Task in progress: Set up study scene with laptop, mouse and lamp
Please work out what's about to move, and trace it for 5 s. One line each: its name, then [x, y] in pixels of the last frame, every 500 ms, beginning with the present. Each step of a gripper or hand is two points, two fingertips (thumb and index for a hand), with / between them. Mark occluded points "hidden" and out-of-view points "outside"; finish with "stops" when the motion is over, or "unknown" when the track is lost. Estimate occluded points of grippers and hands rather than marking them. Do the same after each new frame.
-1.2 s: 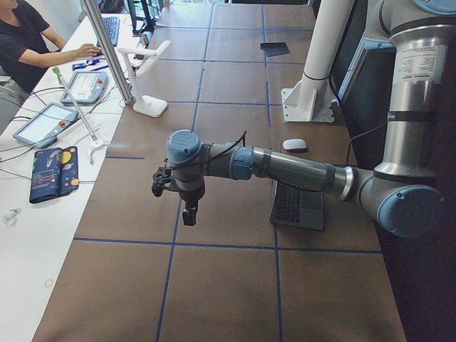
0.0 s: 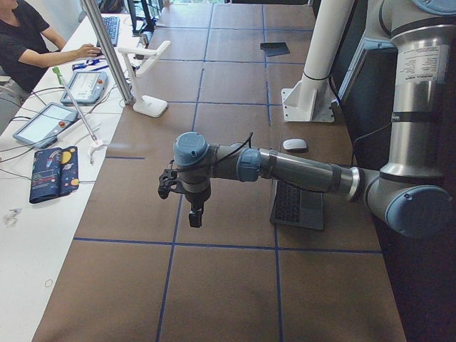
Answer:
human hand: [95, 46]/[101, 50] [93, 46]/[98, 49] [91, 45]/[96, 49] [89, 44]/[93, 49] stops
robot's left gripper: [199, 224]/[204, 200] [204, 223]/[208, 199] [208, 220]/[212, 196] [230, 206]/[231, 182] [251, 188]/[242, 167] [264, 173]/[247, 157] [273, 160]/[252, 149] [281, 163]/[260, 154] [290, 160]/[269, 153] [290, 158]/[268, 154] [292, 163]/[270, 159]

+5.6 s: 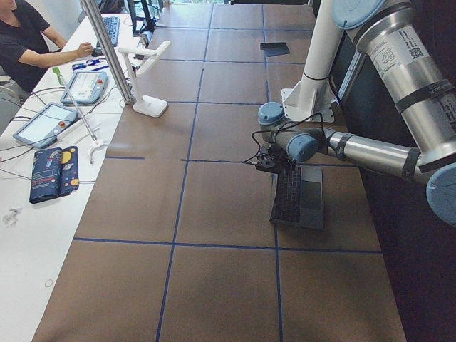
grey open laptop: [295, 192] [276, 182] [257, 172] [238, 161] [219, 137] [214, 117] [211, 106] [206, 107] [202, 108] stops
robot's left gripper: [287, 173]/[270, 170] [274, 165]/[273, 165] [263, 157]/[261, 157] [226, 134]/[225, 134] [201, 106]/[200, 106] [198, 84]/[197, 84] [196, 80]/[195, 80] [192, 82]/[191, 81] [188, 82]/[186, 82] [192, 84]/[182, 82] [201, 78]/[189, 74]

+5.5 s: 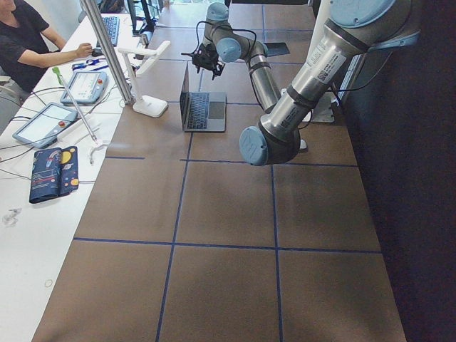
robot's left gripper: [212, 79]/[199, 73] [222, 86]/[206, 75] [228, 91]/[214, 79] [229, 92]/[215, 79] [229, 91]/[215, 79] [229, 90]/[215, 78] stops
robot's right gripper: [227, 15]/[228, 11] [240, 31]/[242, 27] [258, 37]/[259, 32] [262, 42]/[264, 37] [264, 44]/[265, 38] [265, 45]/[266, 41] [266, 46]/[266, 44] [264, 49]/[264, 49] [251, 53]/[251, 53] [232, 60]/[232, 60] [213, 67]/[213, 67]

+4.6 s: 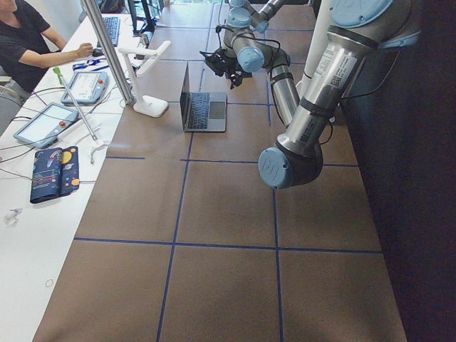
robot's left gripper: [231, 88]/[217, 75] [231, 88]/[218, 76] [231, 89]/[218, 76] [235, 102]/[223, 89] [258, 125]/[251, 112] [282, 138]/[277, 126] [285, 143]/[280, 131] [292, 148]/[286, 136] [296, 149]/[290, 137] [296, 150]/[291, 140] [296, 146]/[292, 137]
robot's right gripper: [229, 61]/[229, 61] [211, 68]/[211, 68] [204, 69]/[204, 69] [202, 70]/[204, 68] [197, 60]/[202, 57] [197, 57]/[202, 54] stops

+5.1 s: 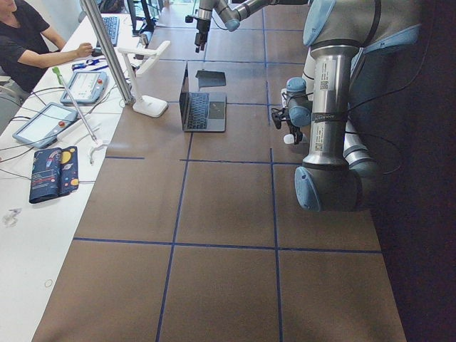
white computer mouse: [295, 139] [280, 120] [265, 102] [250, 83] [235, 74] [220, 67] [213, 69] [211, 73] [210, 75] stops
robot's left gripper: [296, 143]/[292, 134] [287, 117]/[285, 109] [271, 98]/[271, 89] [251, 87]/[251, 79] [233, 76]/[233, 69] [219, 71]/[219, 63] [212, 73]/[212, 67] [209, 77]/[210, 71] [209, 79]/[210, 72] [209, 77]/[210, 67] [211, 65]/[212, 55]
robot's right gripper: [198, 53]/[203, 51] [198, 51]/[203, 49] [197, 45]/[202, 42] [199, 38]/[203, 36] [201, 36]/[205, 33] [202, 36]/[207, 34] stops

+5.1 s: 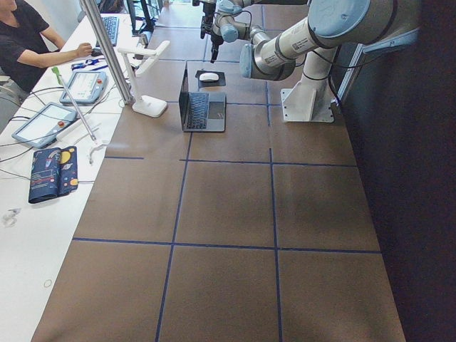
robot's left gripper: [213, 63]/[213, 52] [218, 61]/[219, 50] [214, 76]/[216, 64] [214, 100]/[217, 87] [213, 117]/[218, 104] [207, 141]/[215, 128] [195, 175]/[207, 161] [190, 206]/[199, 186] [205, 230]/[211, 206] [209, 234]/[214, 210] [210, 239]/[216, 215]
robot's right gripper: [205, 35]/[209, 33] [207, 30]/[211, 28] [211, 21]/[213, 18] [217, 14]/[217, 9] [226, 5]/outside outside outside outside stops

